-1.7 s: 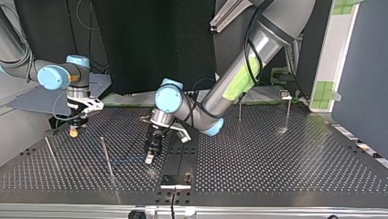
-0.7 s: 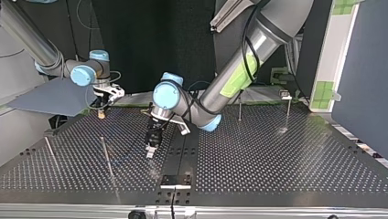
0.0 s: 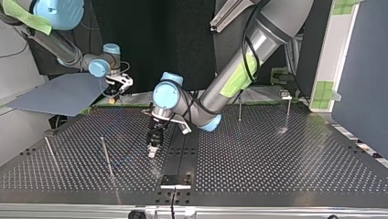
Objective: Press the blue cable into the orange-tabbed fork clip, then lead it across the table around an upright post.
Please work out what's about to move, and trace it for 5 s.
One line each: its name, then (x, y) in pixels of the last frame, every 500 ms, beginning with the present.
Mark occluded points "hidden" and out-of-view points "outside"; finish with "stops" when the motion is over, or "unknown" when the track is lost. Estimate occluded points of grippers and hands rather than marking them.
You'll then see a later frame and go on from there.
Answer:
thin blue cable: (130, 153) (131, 151) (132, 150) (134, 147) (137, 144) (138, 143) stops
robot's left gripper: (151, 153) (152, 152) (153, 151) (162, 148) (161, 142) (154, 129) (146, 129) (120, 132) (132, 132) (149, 123) (153, 112)
robot's right gripper: (114, 99) (116, 89) (118, 83) stops

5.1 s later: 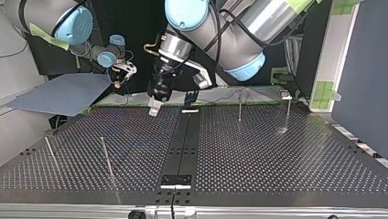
robot's left gripper: (153, 110) (159, 99) (167, 89) (174, 80) (182, 71) (191, 62) (195, 63) (197, 63) stops

